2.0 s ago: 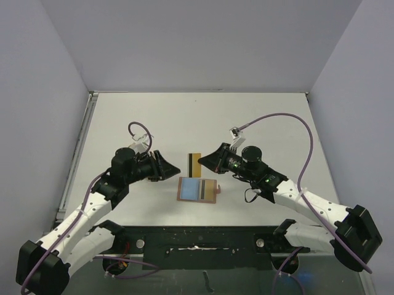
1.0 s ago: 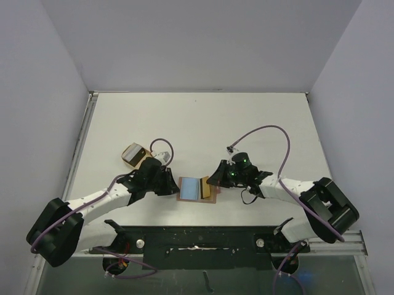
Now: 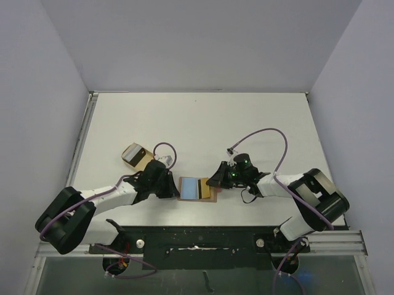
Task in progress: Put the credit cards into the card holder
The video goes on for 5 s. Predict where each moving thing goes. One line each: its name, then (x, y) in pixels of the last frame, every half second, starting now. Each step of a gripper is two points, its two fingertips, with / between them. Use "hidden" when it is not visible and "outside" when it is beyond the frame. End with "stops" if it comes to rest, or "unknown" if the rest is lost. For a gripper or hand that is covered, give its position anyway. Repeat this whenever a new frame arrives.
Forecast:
gold card with black stripe: (204, 188) (204, 187) (203, 187) (200, 187) (198, 187) (197, 187) stops
robot's left gripper: (179, 194)/(179, 194) (181, 194)/(181, 194) (182, 195)/(182, 195) (182, 195)/(182, 195) (183, 195)/(183, 195) (183, 195)/(183, 195) (183, 195)/(183, 195) (181, 193)/(181, 193) (179, 193)/(182, 193) (183, 188)/(186, 187) (185, 185)/(189, 185)
robot's right gripper: (207, 183)/(207, 183) (206, 183)/(206, 183) (206, 182)/(206, 182) (204, 183)/(204, 183) (198, 181)/(202, 183) (196, 182)/(203, 184) (194, 184)/(198, 185) (196, 186)/(199, 186) (199, 187)/(201, 187) stops

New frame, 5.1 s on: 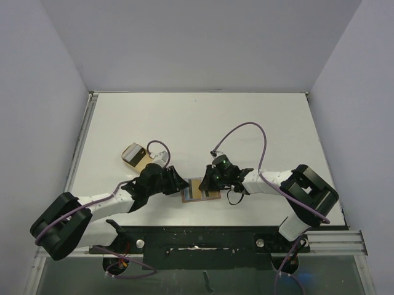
gold card with black stripe: (195, 189) (195, 189) (195, 189) (195, 189) (195, 189) (195, 188) (195, 187) (195, 187) (202, 189) (206, 190) (206, 190)
robot's left gripper: (185, 186)/(189, 185) (186, 186)/(189, 185) (188, 185)/(192, 184) (186, 185)/(190, 183) (187, 186)/(190, 185) (189, 185)/(190, 185) (189, 184)/(189, 184) (192, 180)/(193, 180) (202, 185)/(204, 185) (201, 179)/(204, 178) (159, 150)/(165, 150)
robot's right gripper: (200, 188)/(200, 188) (199, 188)/(199, 188) (199, 188)/(199, 188) (199, 188)/(199, 188) (199, 188)/(199, 188) (199, 188)/(199, 188) (197, 190)/(200, 190) (202, 185)/(208, 185) (210, 182)/(217, 183) (212, 182)/(220, 183) (213, 182)/(223, 183)

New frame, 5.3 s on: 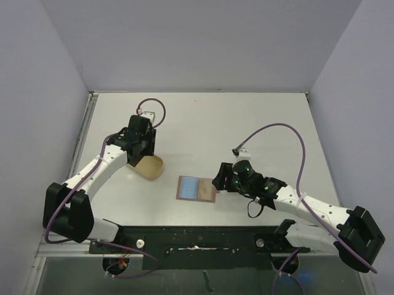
black credit card: (138, 157) (138, 157) (138, 157) (138, 157) (138, 157) (139, 157) (145, 154) (162, 153) (175, 157) (184, 161) (190, 166)
robot's left gripper: (144, 149)/(151, 150) (131, 154)/(139, 156) (129, 154)/(137, 157) (131, 155)/(135, 156) (133, 155)/(134, 155) (137, 154)/(137, 154) (142, 153)/(142, 153) (159, 155)/(159, 155) (178, 162)/(178, 162) (181, 164)/(181, 164) (180, 167)/(182, 166)
robot's right gripper: (213, 182)/(223, 182) (212, 179)/(221, 180) (212, 180)/(222, 180) (212, 179)/(222, 179) (213, 178)/(223, 178) (213, 178)/(223, 178) (212, 178)/(222, 179) (203, 173)/(211, 174) (193, 160)/(198, 161) (191, 157)/(195, 158) (193, 157)/(193, 157)

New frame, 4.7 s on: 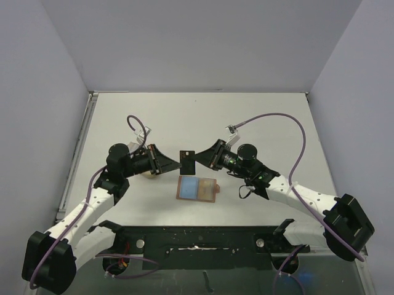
black credit card: (187, 162) (191, 167) (199, 181) (202, 187) stops
robot's left gripper: (182, 165)/(182, 165) (178, 169)/(181, 168) (178, 182)/(181, 181) (178, 191)/(179, 191) (180, 195)/(180, 195) stops
robot's right gripper: (193, 156)/(193, 157) (195, 160)/(195, 160) (203, 174)/(203, 174) (205, 181)/(205, 181) (205, 182)/(205, 182) (205, 182)/(205, 182) (205, 182)/(205, 182) (204, 181)/(204, 181) (199, 180)/(204, 181) (198, 180)/(206, 182) (199, 182)/(208, 183)

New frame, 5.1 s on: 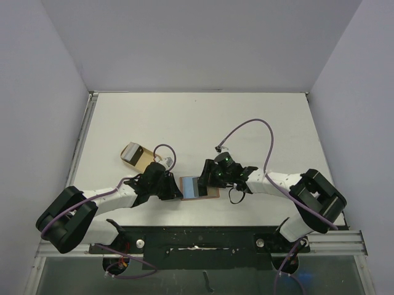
robot's left gripper: (183, 196)/(183, 196) (183, 196)/(183, 196) (183, 196)/(184, 196) (180, 192)/(184, 192) (163, 161)/(172, 161) (134, 146)/(143, 147) (128, 148)/(137, 150) (128, 151)/(137, 154) (129, 151)/(134, 152) (130, 150)/(133, 151) (136, 150)/(136, 150)
robot's right gripper: (199, 182)/(207, 183) (195, 185)/(201, 185) (193, 185)/(198, 185) (194, 185)/(200, 186) (200, 178)/(208, 178) (205, 179)/(213, 179) (205, 178)/(214, 178) (207, 178)/(215, 178) stops

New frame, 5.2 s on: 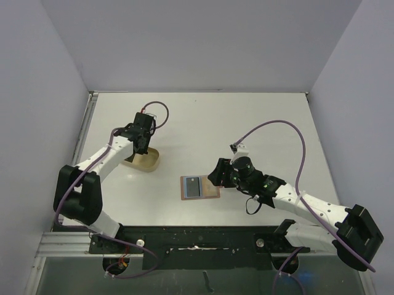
black credit card: hidden (156, 152) (180, 166) (197, 179) (197, 185) stops
robot's left gripper: (138, 150)/(138, 150) (156, 150)/(156, 150) (178, 164)/(178, 164) (195, 180)/(195, 180) (195, 183)/(195, 183) stops
robot's right gripper: (209, 177)/(218, 177) (212, 181)/(221, 181) (210, 179)/(219, 179) (214, 181)/(220, 181) (218, 183)/(221, 183) (220, 187)/(222, 186) (219, 188)/(221, 187) stops

